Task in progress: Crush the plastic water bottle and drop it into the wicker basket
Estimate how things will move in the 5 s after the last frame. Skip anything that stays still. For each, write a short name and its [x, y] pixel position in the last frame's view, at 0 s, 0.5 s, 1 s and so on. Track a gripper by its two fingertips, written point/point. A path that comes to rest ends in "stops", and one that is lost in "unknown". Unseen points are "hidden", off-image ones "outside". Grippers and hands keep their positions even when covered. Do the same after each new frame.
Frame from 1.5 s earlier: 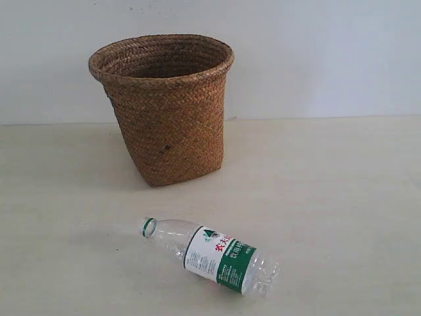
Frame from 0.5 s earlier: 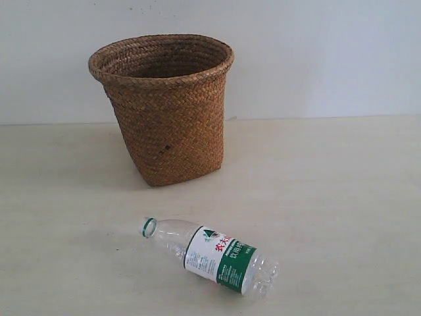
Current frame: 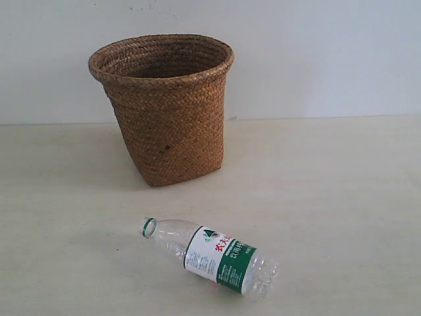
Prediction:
clear plastic water bottle: [211, 257] [211, 257] [211, 257] [211, 257] [211, 257] [211, 257] [214, 254] [215, 247] [203, 240] [190, 246] [188, 243]
robot's left gripper: outside outside [45, 97]/[46, 99] [127, 205]/[123, 224] [131, 196]/[117, 232] [151, 201]/[136, 236] [155, 220]/[142, 245] [159, 217]/[149, 237] [133, 243]/[133, 265] [109, 238]/[109, 262] [112, 243]/[111, 267]

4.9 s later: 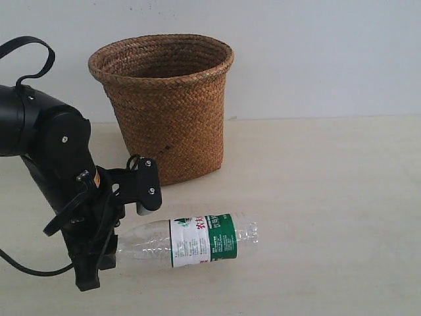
clear plastic water bottle: [187, 242] [191, 247] [194, 253] [198, 259] [198, 260] [199, 261] [201, 265] [201, 264] [201, 265] stops
robot's left gripper: [109, 241]/[108, 265] [113, 244]/[112, 268] [119, 245]/[118, 270] [122, 257]/[121, 281] [123, 260]/[121, 285] [124, 275]/[123, 299] [124, 273]/[123, 297] [124, 267]/[123, 291] [123, 267]/[123, 291] [123, 270]/[122, 294] [123, 271]/[121, 295]
robot's right gripper: outside outside outside [395, 61]/[395, 61] [271, 122]/[271, 122] [250, 160]/[250, 160] [234, 189]/[234, 189] [241, 224]/[241, 224] [226, 239]/[226, 239] [226, 239]/[226, 239] [231, 236]/[231, 236]

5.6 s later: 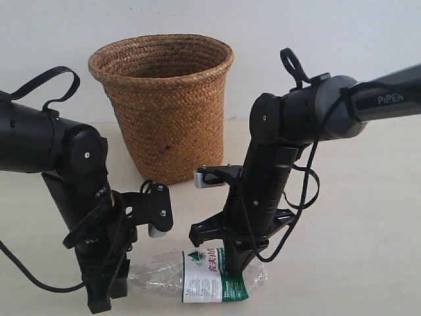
clear plastic water bottle: [197, 275] [201, 270] [201, 270] [201, 270] [201, 270] [200, 271] [198, 275] [198, 277] [201, 276] [201, 274] [202, 264]
robot's right gripper: [235, 275]/[235, 275] [226, 204]/[226, 204] [229, 224]/[229, 224] [204, 243]/[204, 243] [215, 250]/[215, 250] [212, 253]/[212, 253] [208, 263]/[208, 263] [212, 274]/[212, 274] [214, 261]/[214, 261] [388, 13]/[388, 13] outside

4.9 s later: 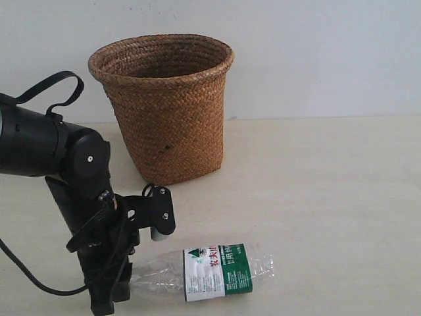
clear plastic water bottle: [201, 273] [207, 228] [175, 90] [170, 109] [184, 139] [164, 11] [168, 113] [168, 116] stops
robot's left gripper: [123, 275]/[122, 299] [129, 222]/[128, 245] [97, 93]/[102, 115] [89, 109]/[91, 131] [94, 147]/[97, 167] outside outside/[95, 25] [57, 34]/[60, 36] [49, 96]/[52, 98] outside outside
robot's right gripper: outside outside outside outside outside [419, 217]/[419, 217] stops

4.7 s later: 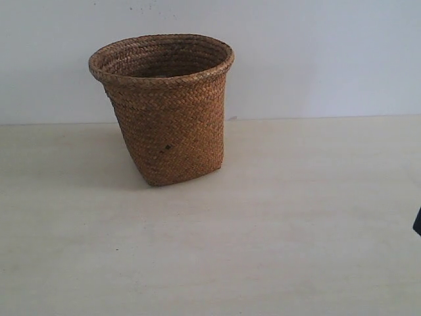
robot's right gripper: [419, 219]/[419, 219] [419, 219]/[419, 219] [419, 219]/[419, 219] [420, 216]/[420, 216] [420, 215]/[420, 215] [420, 215]/[420, 215] [420, 215]/[420, 215] [420, 215]/[420, 215] [420, 215]/[420, 215] [420, 215]/[420, 215] outside

